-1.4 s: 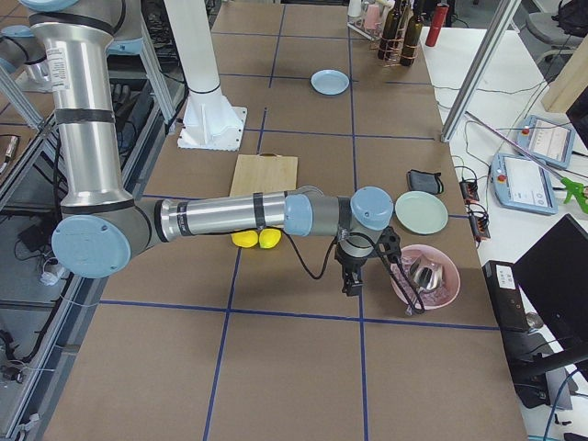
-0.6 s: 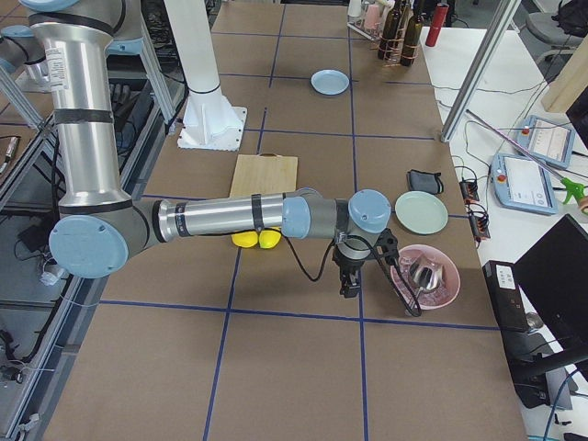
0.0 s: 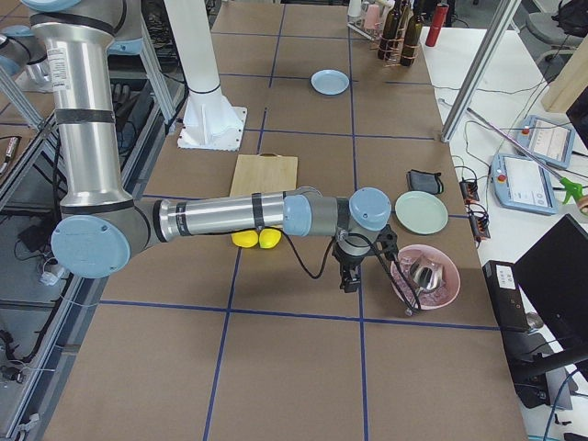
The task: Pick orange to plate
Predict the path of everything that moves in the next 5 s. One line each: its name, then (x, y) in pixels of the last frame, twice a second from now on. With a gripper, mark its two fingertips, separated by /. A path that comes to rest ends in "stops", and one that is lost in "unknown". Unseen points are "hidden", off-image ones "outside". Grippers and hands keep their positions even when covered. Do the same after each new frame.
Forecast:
light blue plate: (330, 82) (330, 82) (330, 82) (328, 82) (326, 83) (324, 84) (327, 94) (330, 105) (329, 114) (327, 123) (324, 132)
robot's left gripper: outside/(330, 5) (332, 31)/(328, 37) (331, 52)/(329, 59) (327, 65)/(325, 72) (325, 72)/(323, 78) (324, 76)/(324, 77) (331, 79)/(331, 79) (331, 93)/(331, 93) (327, 114)/(327, 114) stops
robot's right gripper: (336, 256)/(343, 287) (333, 252)/(342, 282) (332, 252)/(340, 281) (330, 254)/(338, 283) (330, 252)/(338, 281) (330, 253)/(338, 282) (330, 252)/(338, 282) (332, 248)/(341, 277) (332, 243)/(342, 270) (330, 240)/(340, 266) (332, 210)/(341, 234)

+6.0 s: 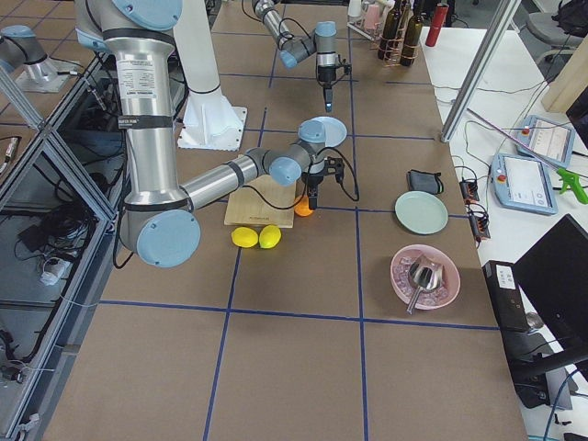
orange: (304, 207) (304, 207) (304, 207) (305, 204) (312, 183) (319, 163) (322, 149) (324, 139) (325, 130) stops
robot's left gripper: (326, 110)/(328, 113) (327, 110)/(328, 113) (327, 110)/(328, 113) (327, 109)/(328, 112) (329, 105)/(330, 108) (332, 83)/(332, 84) (331, 72)/(331, 73) stops
robot's right gripper: (312, 189)/(312, 209) (306, 193)/(307, 211) (306, 197)/(307, 215) (305, 200)/(306, 217) (306, 193)/(307, 208) (326, 142)/(324, 157) (332, 120)/(328, 133) (328, 123)/(325, 136) (327, 126)/(324, 138) (327, 124)/(324, 138) (325, 113)/(322, 130)

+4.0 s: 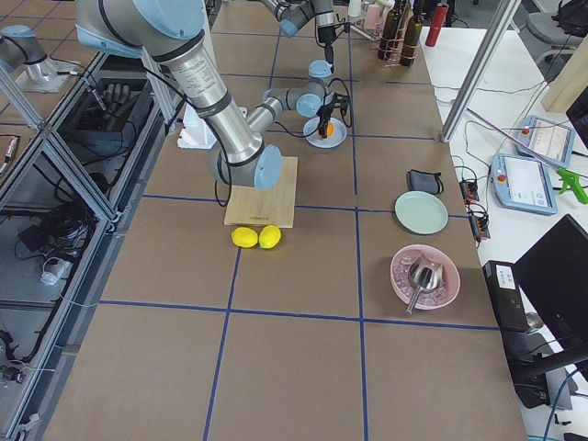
robot's left gripper: (331, 73)/(330, 75) (331, 73)/(330, 75) (331, 72)/(331, 74) (337, 67)/(336, 70) (346, 40)/(342, 45) (347, 0)/(341, 6) outside outside outside/(329, 1) stops
robot's right gripper: (327, 126)/(324, 138) (327, 124)/(324, 138) (325, 113)/(322, 130) (337, 121)/(332, 142) (340, 183)/(340, 207) (343, 244)/(347, 272) (342, 264)/(344, 296) (338, 266)/(341, 297) stops

